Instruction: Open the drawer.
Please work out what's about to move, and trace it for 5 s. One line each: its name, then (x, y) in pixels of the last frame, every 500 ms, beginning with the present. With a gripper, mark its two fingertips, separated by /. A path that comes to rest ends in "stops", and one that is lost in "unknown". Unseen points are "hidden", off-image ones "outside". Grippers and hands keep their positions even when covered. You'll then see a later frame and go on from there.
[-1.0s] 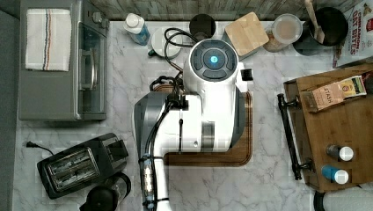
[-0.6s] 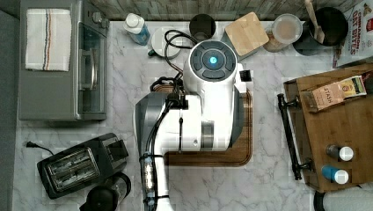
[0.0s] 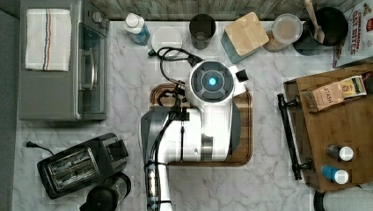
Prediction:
wooden drawer with black handle: (330, 130) (330, 130) (330, 130) (330, 130) (330, 130) (330, 130) (330, 130) (330, 130) (329, 130) (320, 132) (301, 136)
gripper: (215, 105)/(189, 93) (221, 119)/(194, 119) (247, 125)/(222, 126) (282, 126)/(255, 128) (304, 126)/(276, 128) (298, 131)/(272, 132) (297, 133)/(271, 133) (295, 131)/(270, 131) (293, 132)/(269, 136) (286, 131)/(262, 134) (270, 134)/(247, 138)

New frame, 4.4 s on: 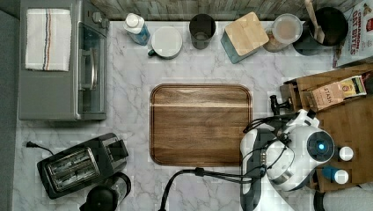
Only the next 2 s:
wooden drawer with black handle: (324, 131) (305, 136) (285, 140) (277, 142) (277, 142)
gripper: (287, 132)/(263, 135) (276, 133)/(252, 137) (242, 140)/(219, 145) (234, 140)/(211, 142) (234, 140)/(211, 142)

